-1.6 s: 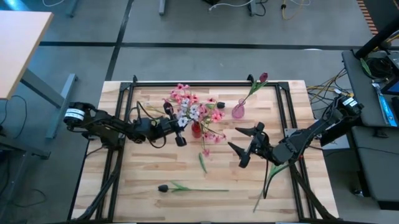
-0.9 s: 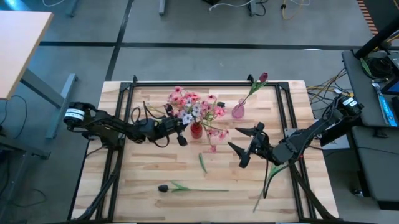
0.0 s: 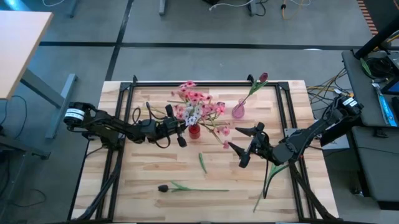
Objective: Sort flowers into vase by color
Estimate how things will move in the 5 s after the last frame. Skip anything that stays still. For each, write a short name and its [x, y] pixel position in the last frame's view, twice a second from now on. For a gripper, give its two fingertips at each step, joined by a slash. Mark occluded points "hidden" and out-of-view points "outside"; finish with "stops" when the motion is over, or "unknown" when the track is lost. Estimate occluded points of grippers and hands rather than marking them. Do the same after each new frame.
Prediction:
small white flower sprig: [193, 116] [193, 116] [192, 117] [190, 119] [186, 123] stops
purple tulip: [272, 176] [272, 176] [272, 176] [272, 176] [272, 176] [272, 176] [272, 176] [272, 176] [272, 176] [269, 173] [263, 160]
robot's left gripper: [195, 118]/[195, 118] [195, 119]/[195, 119] [195, 118]/[196, 121] [194, 118]/[197, 126] [186, 119]/[190, 129] [175, 124]/[178, 135] [167, 129]/[169, 139] [165, 132]/[167, 143] [164, 137]/[165, 148] stops
robot's right gripper: [228, 142]/[235, 129] [228, 142]/[235, 129] [228, 142]/[235, 129] [228, 142]/[235, 129] [229, 141]/[235, 129] [231, 150]/[237, 141] [255, 167]/[267, 163] [261, 189]/[274, 186] [268, 180]/[276, 180] [270, 176]/[270, 176] [258, 167]/[258, 167]

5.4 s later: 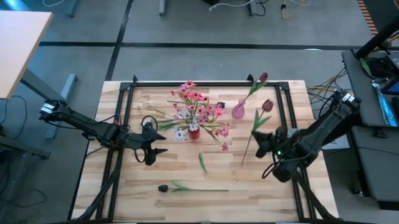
purple tulip: [257, 125] [257, 109] [250, 89] [250, 75] [252, 79] [247, 91] [247, 93] [249, 90] stops
robot's left gripper: [166, 139]/[167, 150] [169, 139]/[170, 149] [170, 139]/[171, 149] [170, 139]/[171, 149] [170, 139]/[171, 149] [170, 139]/[171, 149] [170, 139]/[171, 149] [168, 141]/[170, 150] [158, 135]/[162, 144] [156, 156]/[157, 164] [163, 161]/[163, 169]
robot's right gripper: [252, 132]/[252, 132] [252, 114]/[252, 114] [245, 93]/[245, 93] [246, 78]/[246, 78] [247, 81]/[247, 80] [243, 86]/[246, 83] [241, 94]/[249, 87] [246, 109]/[255, 103] [242, 129]/[249, 124] [237, 167]/[239, 158] [217, 191]/[218, 180]

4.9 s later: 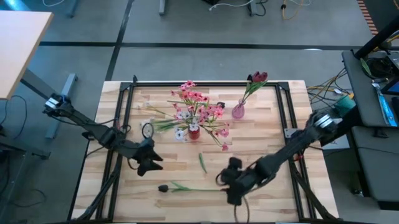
black tulip: [187, 189] [187, 189] [187, 190] [188, 195] [193, 192] [220, 155] [246, 107] [251, 79] [249, 74] [247, 76] [247, 81]
robot's left gripper: [162, 161]/[162, 168] [164, 164]/[163, 173] [164, 177]/[162, 187] [164, 180]/[162, 191] [164, 178]/[161, 189] [162, 163]/[161, 176] [153, 140]/[155, 152] [153, 137]/[155, 150] [152, 134]/[155, 146] stops
robot's right gripper: [222, 189]/[223, 178] [199, 195]/[200, 185] [187, 194]/[187, 187] [187, 193]/[187, 193] [192, 195]/[192, 195] [218, 151]/[218, 151] [238, 110]/[238, 110] [251, 75]/[251, 75] [247, 72]/[247, 72] [242, 75]/[242, 75] [238, 80]/[245, 78]

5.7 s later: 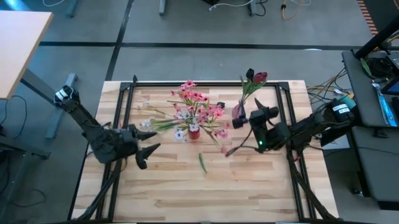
large white flower bunch: [173, 121] [173, 121] [173, 121] [173, 121] [171, 120] [165, 116] [157, 110] [150, 100] [138, 105] [121, 113] [122, 107]
robot's left gripper: [157, 133]/[161, 143] [162, 127]/[165, 135] [168, 113]/[171, 124] [171, 112]/[174, 124] [174, 115]/[176, 125] [172, 119]/[173, 120] [170, 114]/[170, 114] [157, 90]/[157, 90] [137, 97]/[137, 97] [116, 109]/[116, 109] [120, 100]/[120, 100]
robot's right gripper: [242, 102]/[254, 99] [240, 115]/[251, 110] [240, 115]/[251, 110] [239, 115]/[251, 110] [239, 116]/[250, 110] [239, 117]/[250, 111] [239, 120]/[250, 114] [238, 121]/[249, 114] [233, 127]/[243, 118] [224, 151]/[231, 140] [218, 156]/[224, 145]

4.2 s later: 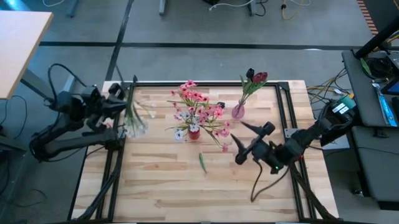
large white flower bunch: [132, 113] [114, 114] [132, 112] [157, 125] [184, 143] [195, 153] [198, 153] [212, 164] [236, 181] [255, 184] [244, 175]
robot's left gripper: [130, 104]/[130, 104] [111, 107]/[111, 107] [116, 104]/[116, 104] [154, 123]/[154, 123] [190, 143]/[190, 143] [195, 145]/[195, 145] [198, 145]/[198, 145] [199, 142]/[194, 150] [190, 148]/[182, 168] [190, 161]/[184, 178] [173, 168]/[166, 183]
robot's right gripper: [232, 133]/[241, 122] [220, 157]/[226, 146] [219, 156]/[225, 146] [212, 130]/[218, 132] [201, 127]/[205, 135] [195, 137]/[198, 145] [196, 135]/[197, 136] [200, 136]/[200, 136] [222, 138]/[222, 138] [247, 165]/[247, 165] [229, 176]/[229, 176]

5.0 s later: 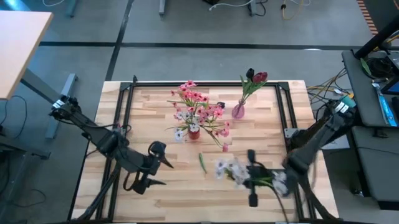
large white flower bunch: [244, 175] [239, 155] [229, 128] [222, 120] [217, 123] [215, 124] [214, 125] [214, 126] [221, 124] [228, 121] [209, 126]
robot's left gripper: [173, 168]/[166, 183] [177, 154]/[175, 168] [181, 126]/[182, 139] [190, 127]/[191, 139] [189, 124]/[192, 136] [188, 122]/[192, 136] [190, 124]/[194, 138] [193, 124]/[197, 137] [195, 123]/[199, 135] stops
robot's right gripper: [229, 176]/[229, 176] [210, 157]/[210, 156] [203, 126]/[203, 126] [203, 126]/[203, 126] [203, 130]/[203, 130] [203, 130]/[203, 130] [202, 129]/[202, 128] [202, 129]/[202, 129] [203, 127]/[203, 127] [204, 118]/[204, 118] [196, 120]/[196, 120]

